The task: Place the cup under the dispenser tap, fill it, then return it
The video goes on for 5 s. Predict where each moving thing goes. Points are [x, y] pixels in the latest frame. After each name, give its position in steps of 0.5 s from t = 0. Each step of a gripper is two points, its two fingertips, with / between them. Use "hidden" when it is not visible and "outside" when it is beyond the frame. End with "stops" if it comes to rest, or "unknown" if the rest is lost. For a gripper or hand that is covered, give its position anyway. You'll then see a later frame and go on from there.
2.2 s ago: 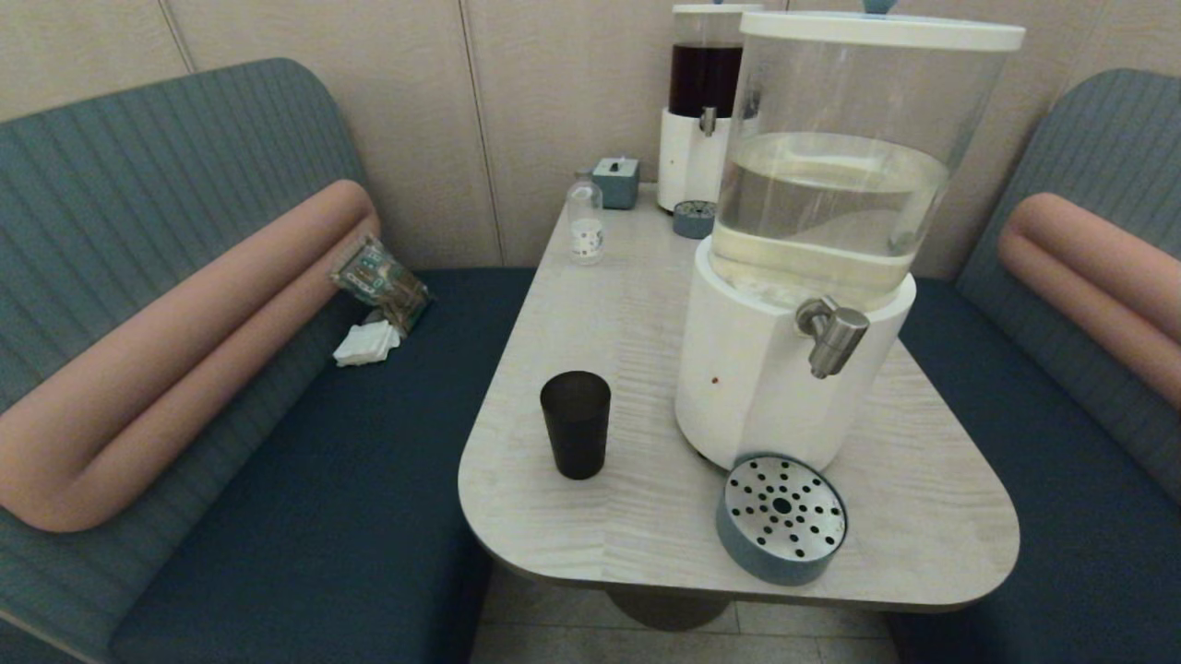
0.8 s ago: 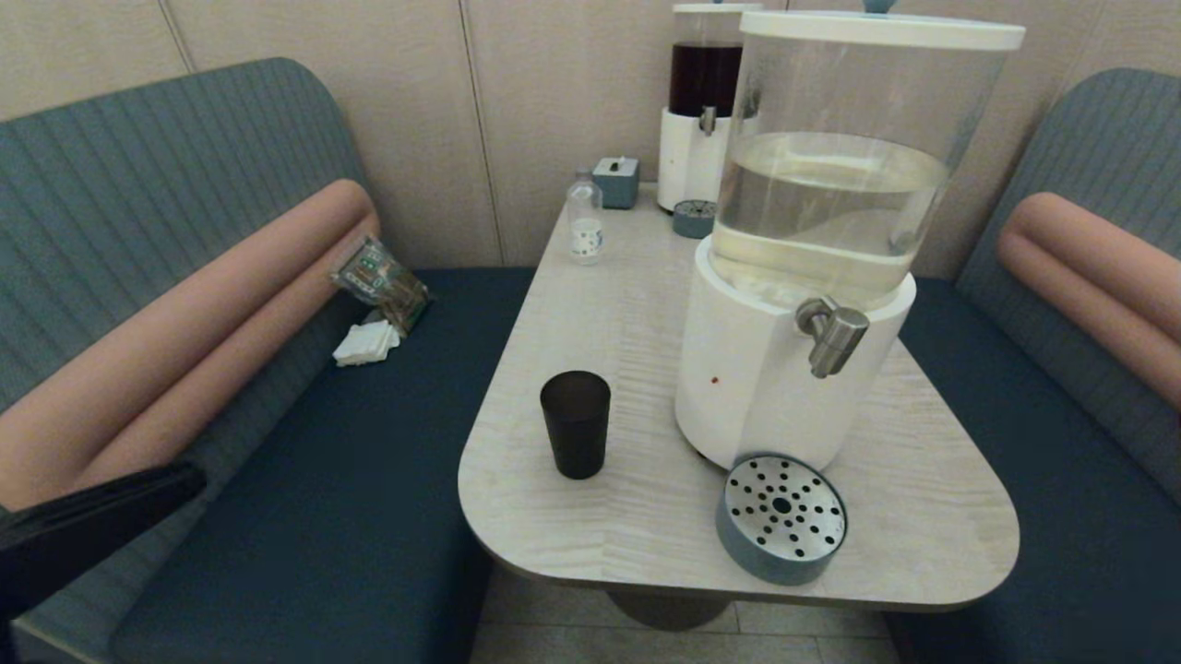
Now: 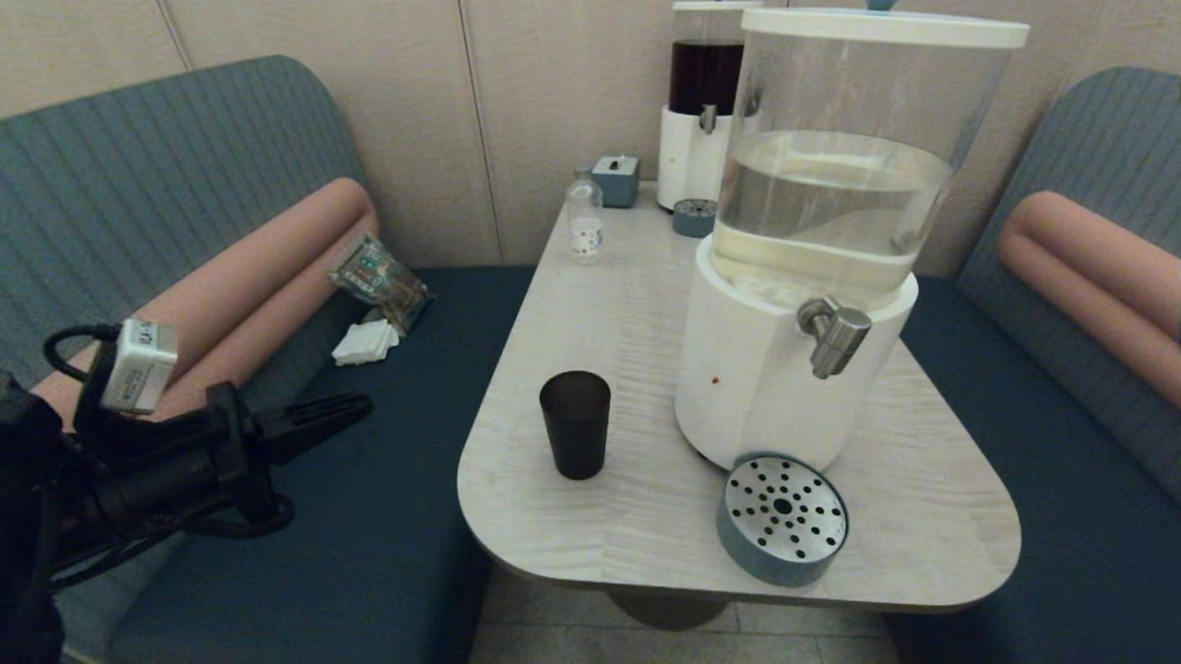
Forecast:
left gripper: [365, 397]/[373, 406] [391, 419]/[396, 427] [405, 428]/[416, 451] [433, 432]/[451, 483] [479, 429]/[496, 492] [506, 422]/[523, 488] [537, 409]/[554, 475] [569, 397]/[585, 462] [588, 387]/[606, 445] [585, 385]/[605, 429] [609, 390]/[631, 428]

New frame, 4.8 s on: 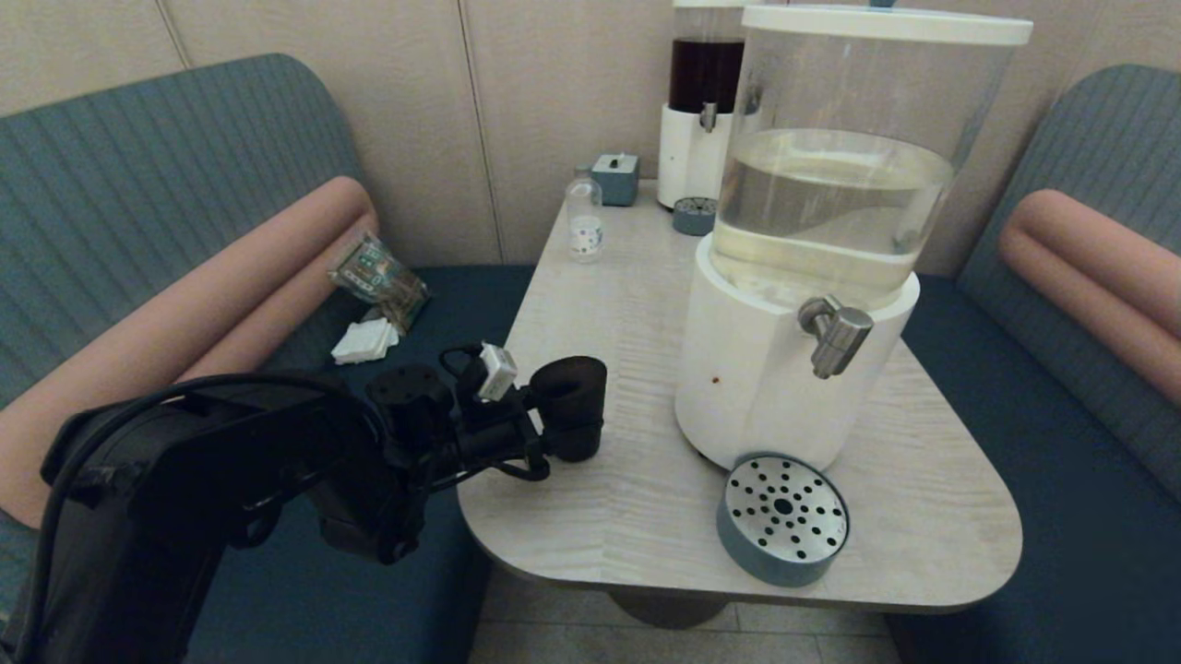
black plastic cup: [568, 408] [631, 421] [699, 421] [746, 428] [766, 454] [781, 466] [790, 468] stops
left gripper: [583, 387]/[603, 419] [647, 394]/[671, 441] [716, 393]/[746, 446] [761, 399]/[792, 450] [781, 426]/[812, 476] [795, 437]/[825, 488] [801, 440]/[832, 494] [803, 436]/[840, 507] [799, 432]/[838, 513] [768, 459]/[813, 556] [712, 476]/[777, 590]

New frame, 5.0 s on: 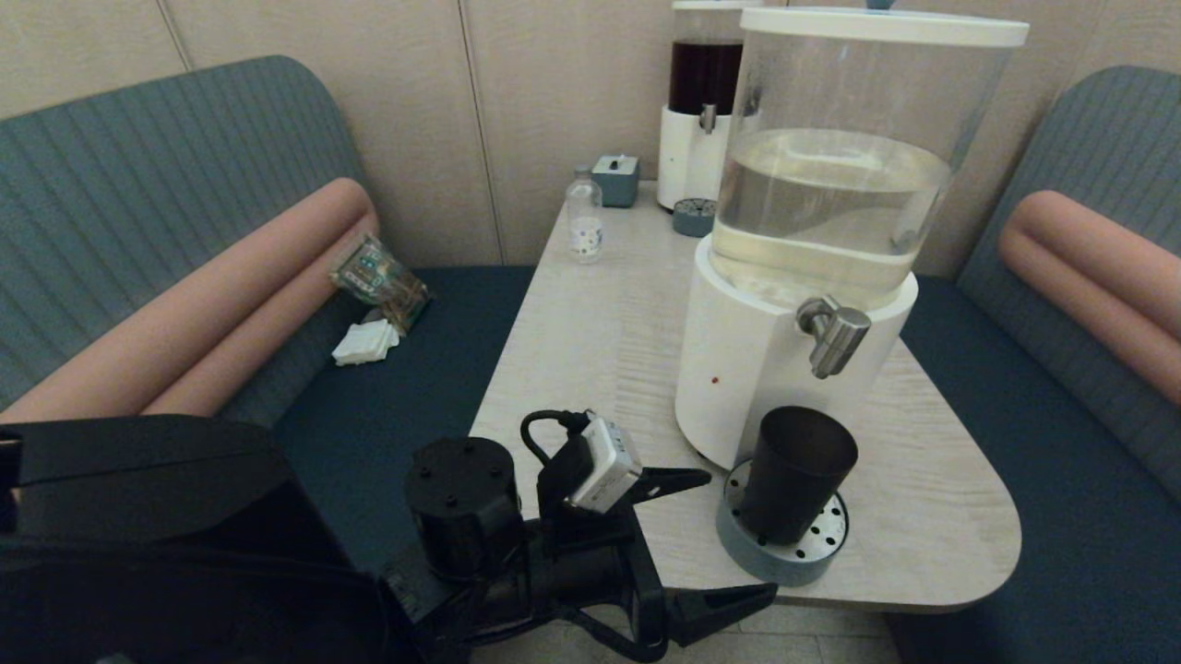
left gripper: [712, 476]/[777, 590] [646, 511]/[715, 629] [594, 518]/[638, 575] outside outside outside outside outside outside outside outside

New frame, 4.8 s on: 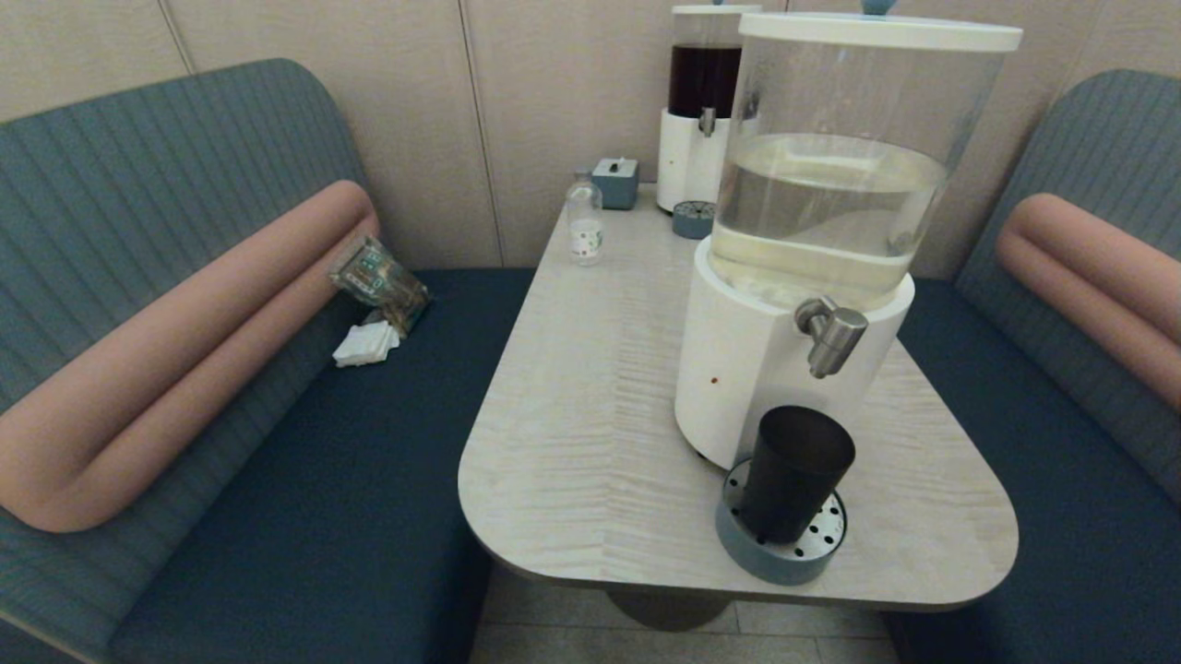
right gripper: outside outside [1080, 282]/[1081, 291] [1015, 288]/[1018, 297] [930, 293]/[933, 301] [870, 294]/[873, 301] [832, 293]/[836, 301] [822, 289]/[826, 297] [805, 286]/[808, 293] [824, 259]/[827, 267] [843, 232]/[845, 242]

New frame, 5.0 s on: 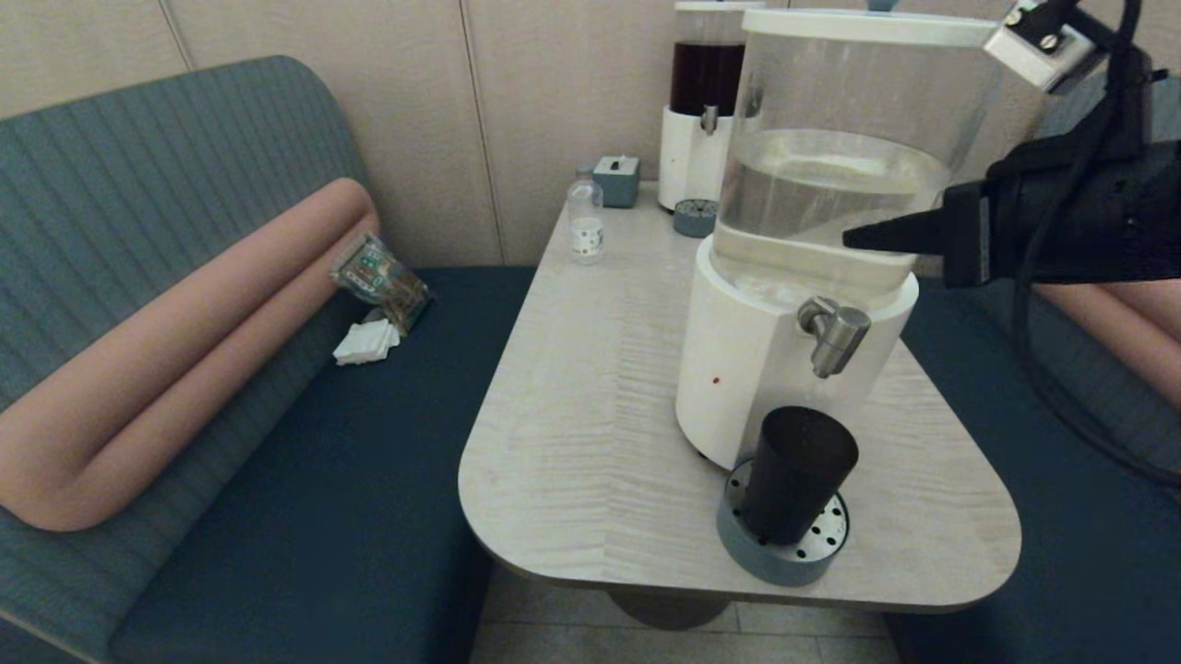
left gripper: outside outside outside outside outside outside outside outside outside [188, 251]/[203, 262] [384, 296]/[395, 306]

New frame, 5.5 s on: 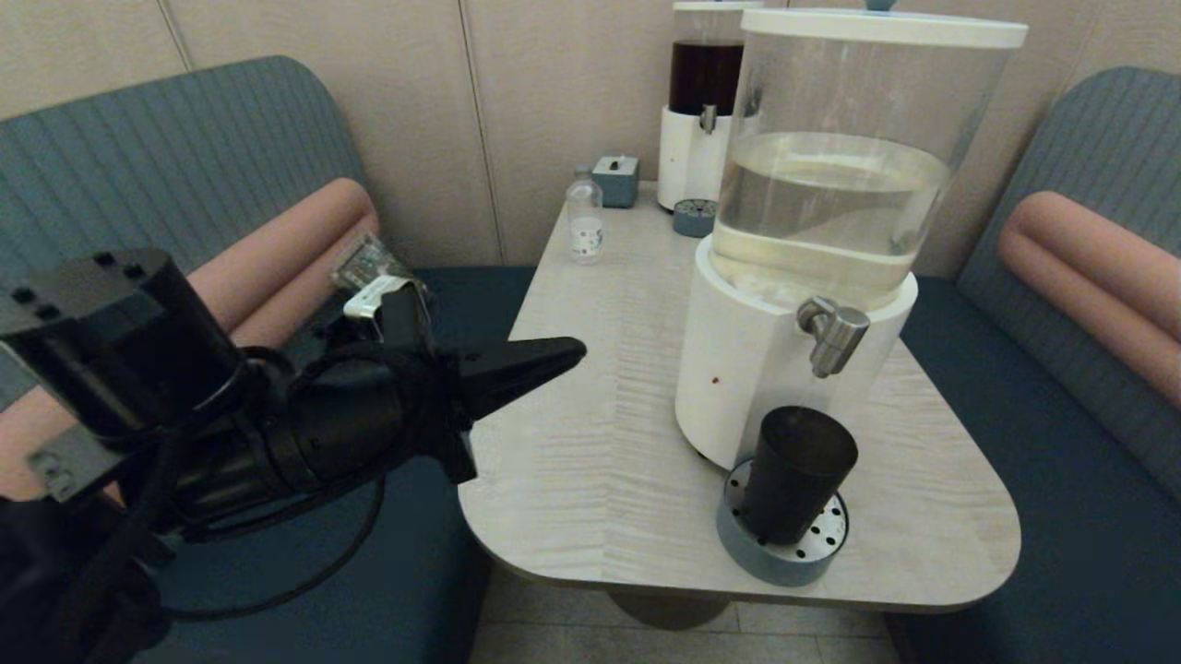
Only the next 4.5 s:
left gripper: [579, 341]/[587, 350] [685, 370]/[692, 381] [742, 360]/[748, 369] [765, 329]/[771, 336] [785, 314]/[790, 321] [809, 315]/[815, 322] [824, 307]/[829, 314] [833, 295]/[838, 303] [831, 298]/[837, 306] [829, 303]/[835, 312]

